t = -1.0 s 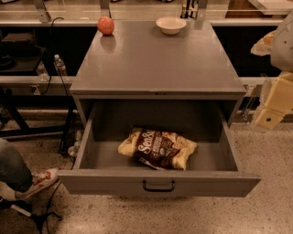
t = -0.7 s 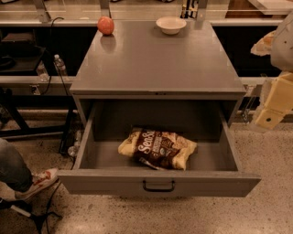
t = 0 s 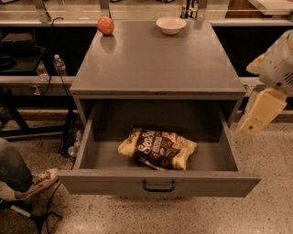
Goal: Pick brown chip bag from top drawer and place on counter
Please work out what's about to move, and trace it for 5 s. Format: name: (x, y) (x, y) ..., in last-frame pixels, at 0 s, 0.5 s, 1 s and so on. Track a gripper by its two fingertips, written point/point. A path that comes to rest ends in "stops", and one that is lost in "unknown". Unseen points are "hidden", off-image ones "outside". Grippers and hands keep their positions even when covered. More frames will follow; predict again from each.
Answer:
brown chip bag: (157, 149) (157, 149) (157, 149) (157, 149) (157, 149) (157, 149) (157, 149) (157, 149) (157, 149) (158, 148) (163, 146)
robot gripper: (240, 134)/(248, 69) (222, 138)/(233, 82) (203, 141)/(219, 95) (185, 144)/(204, 106) (171, 149)/(190, 113) (158, 155)/(177, 120) (149, 158)/(168, 124) (144, 159)/(162, 127) (143, 159)/(161, 128) (145, 155)/(159, 134) (152, 147)/(161, 135)

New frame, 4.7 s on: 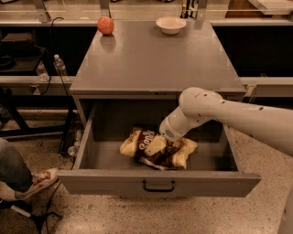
brown chip bag: (159, 149) (166, 145) (185, 132) (211, 115) (217, 103) (208, 87) (189, 61) (175, 55) (169, 54) (165, 55) (164, 56)
robot gripper: (146, 154)/(158, 136) (155, 144)/(163, 134) (176, 129)/(183, 120) (204, 110)/(210, 102) (210, 97)/(217, 89) (201, 82)/(208, 74) (184, 57)/(190, 48) (168, 51)/(174, 42) (159, 54)/(166, 43) (155, 59)/(165, 44) (153, 64)/(169, 43)

